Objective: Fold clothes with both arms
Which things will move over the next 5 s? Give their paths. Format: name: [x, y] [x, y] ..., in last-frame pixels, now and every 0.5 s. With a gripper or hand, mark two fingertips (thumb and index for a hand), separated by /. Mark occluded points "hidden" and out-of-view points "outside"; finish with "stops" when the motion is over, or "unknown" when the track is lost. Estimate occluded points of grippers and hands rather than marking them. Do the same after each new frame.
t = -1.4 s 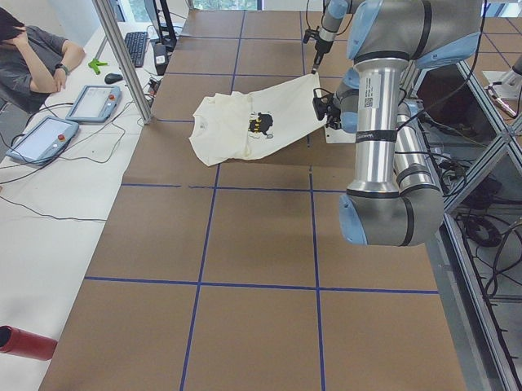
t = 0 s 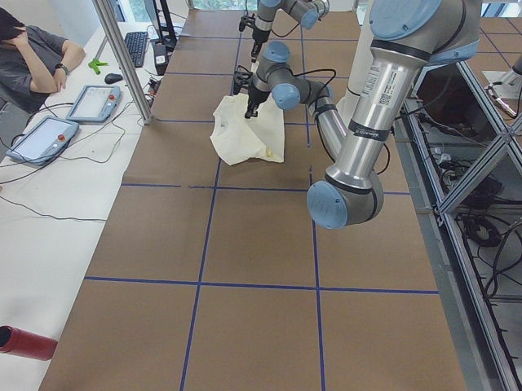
cream T-shirt: [250, 126] [248, 127] [246, 128] [244, 129] [244, 129] [244, 129] [244, 129] [244, 129] [245, 131] [239, 137] [226, 145]
robot's left gripper: [248, 118]/[248, 117] [223, 136]/[224, 136] [214, 152]/[214, 152] [214, 153]/[214, 153] [218, 153]/[219, 145] [245, 155]/[249, 139] [265, 162]/[266, 148] [269, 164]/[270, 153] [274, 159]/[274, 159] [261, 170]/[261, 169] [202, 178]/[202, 178]
robot's right gripper: [255, 62]/[255, 62] [235, 81]/[235, 81] [229, 89]/[229, 89] [226, 87]/[226, 86] [224, 89]/[227, 83] [226, 84]/[231, 75] stops

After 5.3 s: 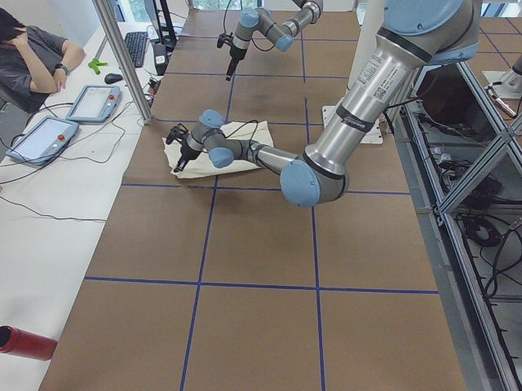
cream T-shirt: [219, 150] [216, 151] [213, 152] [212, 152] [212, 152] [212, 152] [212, 152] [221, 144] [232, 132] [235, 129] [234, 128]
robot's left gripper: [177, 172]/[177, 172] [163, 163]/[164, 161] [176, 159]/[185, 145] [173, 167]/[184, 152] [169, 171]/[181, 156] [169, 171]/[181, 157] [169, 171]/[181, 157] [169, 171]/[181, 157] [169, 171]/[181, 156] [170, 170]/[182, 155] [193, 178]/[205, 162]
robot's right gripper: [228, 81]/[233, 71] [230, 81]/[235, 72] [226, 94]/[233, 86] [226, 109]/[232, 103] [231, 125]/[234, 120] [234, 128]/[237, 124] [236, 128]/[236, 127] [237, 125]/[237, 124] [250, 108]/[250, 107] [256, 102]/[257, 100] [265, 96]/[266, 88]

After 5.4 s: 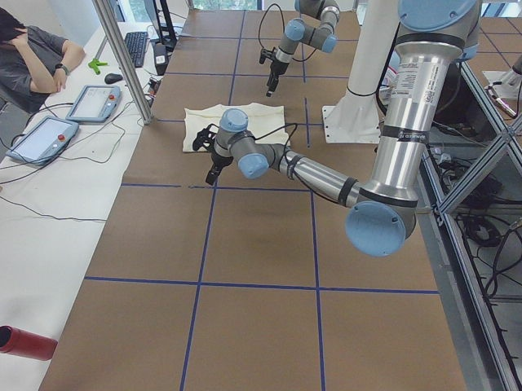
robot's right gripper: [268, 97]/[269, 88] [278, 107]/[274, 96] [280, 110]/[274, 102] [283, 112]/[278, 105] [282, 112]/[279, 108] [280, 110]/[280, 109] [278, 103]/[278, 102] [280, 100]/[280, 99] [280, 102]/[277, 92] [277, 106]/[272, 93] [274, 107]/[270, 94]

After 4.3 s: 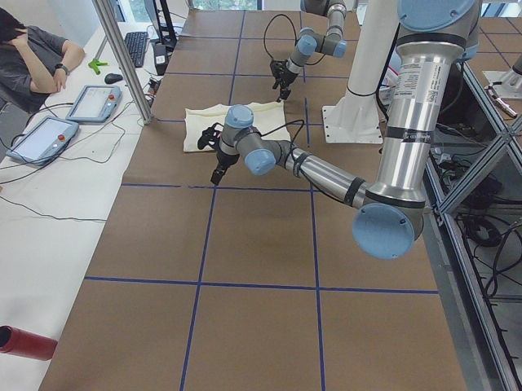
hand on the left: [11, 36]/[14, 29] [11, 36]/[14, 29] [11, 36]/[14, 29] [11, 36]/[14, 29] [11, 36]/[14, 29] [11, 36]/[14, 29] [11, 36]/[14, 29] [11, 36]/[14, 29] [13, 34]/[15, 25] [15, 32]/[16, 22] [17, 30]/[17, 18]
robot's left gripper: [216, 183]/[227, 167] [216, 184]/[227, 167] [216, 183]/[227, 167] [216, 183]/[227, 166] [218, 178]/[229, 162] [243, 157]/[247, 139] [269, 143]/[264, 124] [278, 142]/[271, 130] [286, 146]/[280, 134] stops
robot's right gripper: [278, 102]/[274, 90] [276, 108]/[272, 95] [271, 106]/[267, 93] [264, 99]/[260, 86] [257, 95]/[254, 84] [256, 91]/[256, 84] [259, 80]/[261, 77] stops

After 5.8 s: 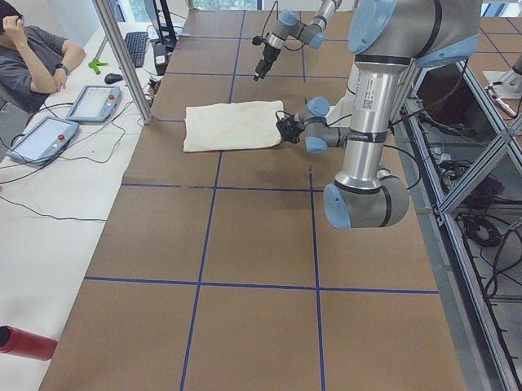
cream T-shirt: [234, 126] [234, 126] [234, 126] [233, 126] [232, 126] [232, 126] [232, 126] [232, 126] [241, 122] [249, 117] [256, 115]
hand on the left: [10, 27]/[16, 19] [9, 34]/[18, 28] [8, 38]/[13, 35] [7, 42]/[8, 41] [7, 46]/[3, 46] [8, 44]/[8, 42] [10, 42]/[12, 37] [12, 40]/[17, 32] stops
robot's left gripper: [282, 137]/[281, 137] [281, 135]/[280, 135] [280, 135]/[279, 134] [280, 135]/[279, 134] [280, 135]/[279, 134] [280, 135]/[279, 134] [279, 135]/[279, 134] [279, 135]/[279, 134] [279, 128]/[279, 128] [288, 108]/[287, 107] [295, 98]/[295, 97]
robot's right gripper: [255, 82]/[262, 80] [264, 97]/[272, 93] [268, 103]/[276, 100] [269, 106]/[278, 102] [269, 110]/[279, 105] [270, 111]/[279, 107] [271, 111]/[278, 108] [273, 111]/[275, 110] [272, 103]/[273, 103] [290, 81]/[291, 81] [302, 71]/[303, 70]

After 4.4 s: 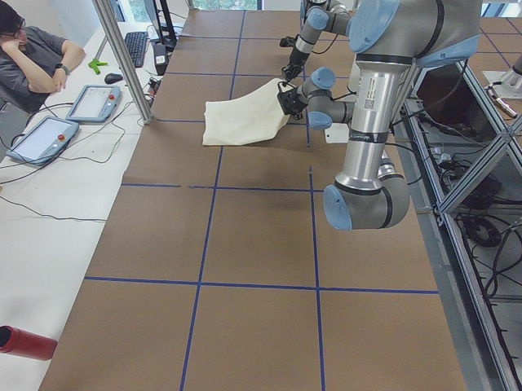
cream T-shirt: [248, 117] [255, 116] [261, 114] [264, 114] [262, 115] stops
hand on the left: [12, 39]/[18, 31] [12, 39]/[18, 31] [12, 40]/[18, 32] [11, 41]/[16, 33] [9, 41]/[12, 34] [7, 38]/[11, 29] [5, 34]/[10, 25] [5, 32]/[11, 26] [6, 35]/[14, 31] [12, 36]/[21, 34] [19, 35]/[29, 36]
robot's left gripper: [285, 112]/[285, 112] [295, 97]/[295, 97] [284, 102]/[283, 101] [265, 107]/[264, 106] [249, 113]/[248, 112] [244, 117]/[244, 116] [243, 119]/[243, 118] [245, 119]/[244, 108] [237, 119]/[240, 103] stops
robot's right gripper: [285, 86]/[286, 86] [303, 70]/[304, 70] [290, 75]/[291, 75] [270, 85]/[271, 85] [261, 88]/[262, 88] [257, 93]/[258, 93] [254, 95]/[255, 95] [250, 94]/[256, 89] [261, 100]/[266, 91] [263, 110]/[265, 97] [252, 105]/[254, 92]

